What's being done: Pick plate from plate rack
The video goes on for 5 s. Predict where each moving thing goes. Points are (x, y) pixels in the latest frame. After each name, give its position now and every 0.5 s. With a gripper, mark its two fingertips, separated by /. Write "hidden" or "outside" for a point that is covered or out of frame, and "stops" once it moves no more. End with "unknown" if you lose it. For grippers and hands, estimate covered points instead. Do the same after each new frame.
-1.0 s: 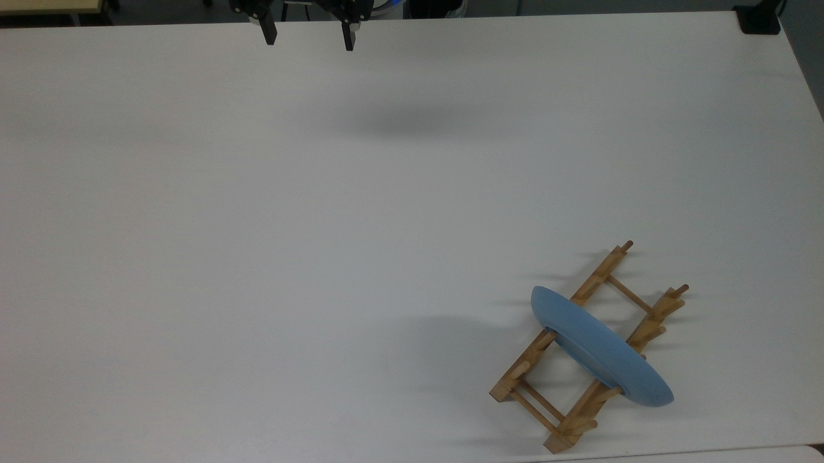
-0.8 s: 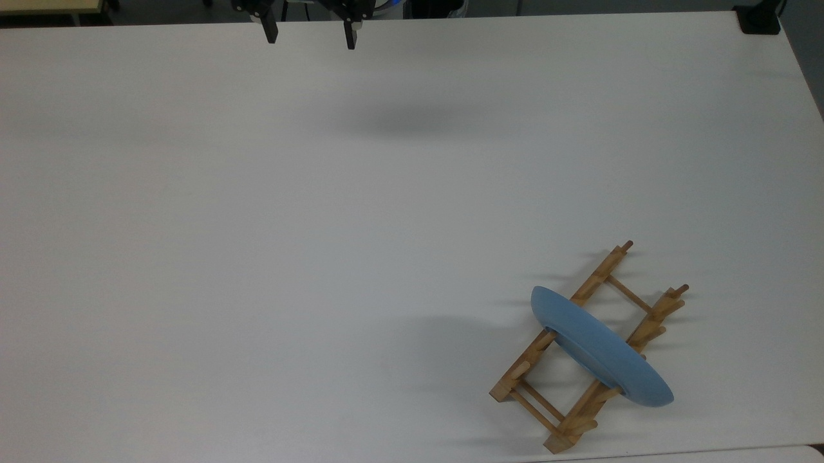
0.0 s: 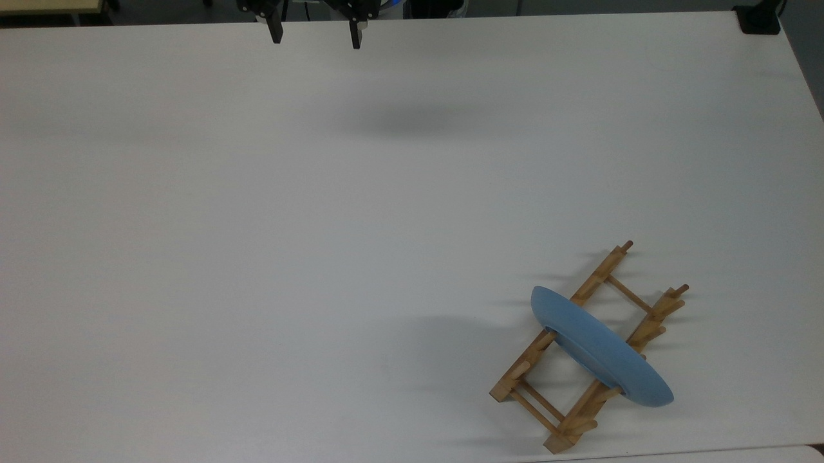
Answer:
gripper: (283, 39)/(355, 45) (283, 39)/(355, 45) (283, 39)/(355, 45) (283, 39)/(355, 45) (287, 38)/(359, 43) (303, 52)/(376, 47) (334, 102)/(414, 93) (400, 202)/(482, 197) (469, 268)/(550, 267) (517, 283)/(590, 277) (522, 303)/(580, 297)

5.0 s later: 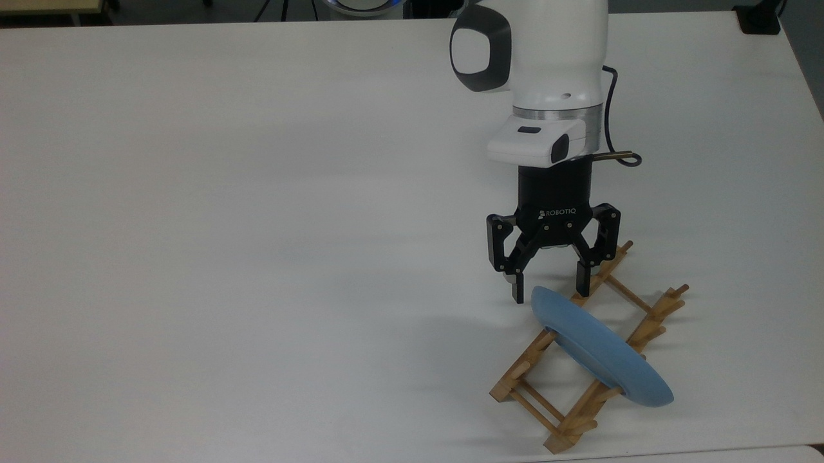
blue plate: (601, 347) (621, 339) (628, 333) (635, 305) (511, 244) (401, 158) (352, 124) (343, 132) (339, 153) stops
wooden plate rack: (588, 350) (600, 339) (601, 332) stops
gripper: (521, 302)/(581, 296) (545, 307)/(553, 306) (546, 308)/(552, 307) (545, 279)/(551, 279) (432, 204)/(438, 205) (307, 129)/(312, 128) (284, 118)/(288, 117) (284, 136)/(288, 135) (278, 154)/(285, 152) (235, 154)/(289, 144) (242, 107)/(307, 111)

